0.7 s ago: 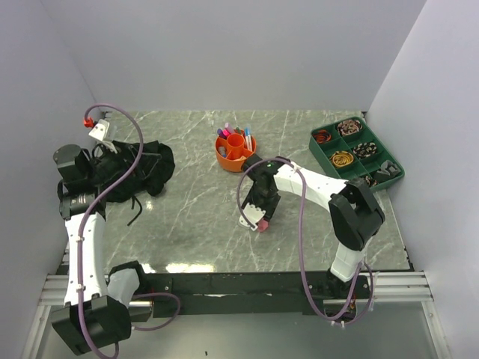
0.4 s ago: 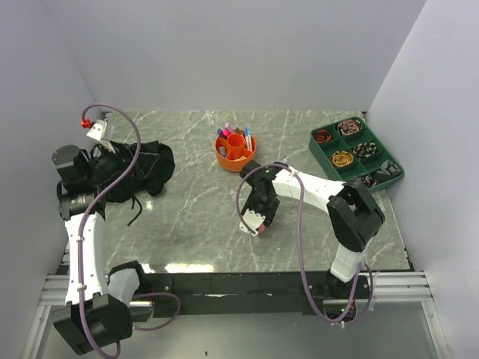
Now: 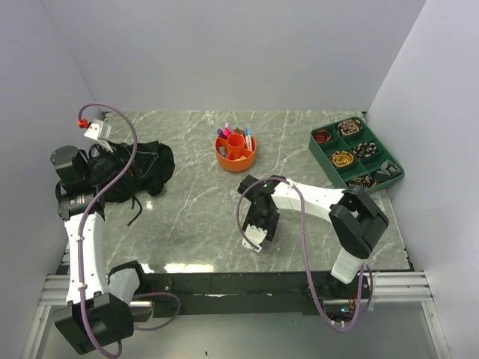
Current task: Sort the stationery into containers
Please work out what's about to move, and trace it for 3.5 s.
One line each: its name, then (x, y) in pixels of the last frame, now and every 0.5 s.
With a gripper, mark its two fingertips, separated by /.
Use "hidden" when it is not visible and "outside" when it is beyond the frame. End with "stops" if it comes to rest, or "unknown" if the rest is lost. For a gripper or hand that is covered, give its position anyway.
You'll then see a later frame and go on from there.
pink-capped glue bottle: hidden hidden (222, 126) (223, 126) (226, 121) (229, 121) (233, 134) (235, 138)
robot's left gripper: (137, 147)/(156, 154) (138, 150)/(157, 155) (141, 148)/(157, 152) (148, 139)/(162, 142) (168, 149)/(181, 155) (164, 149)/(178, 155) (163, 150)/(178, 156) (165, 147)/(181, 153)
robot's right gripper: (267, 225)/(254, 221) (261, 235)/(252, 233) (208, 159)/(204, 148) (220, 142)/(224, 132) (221, 119)/(226, 110) (224, 122)/(230, 114) (227, 136)/(233, 127) (237, 110)/(256, 95)

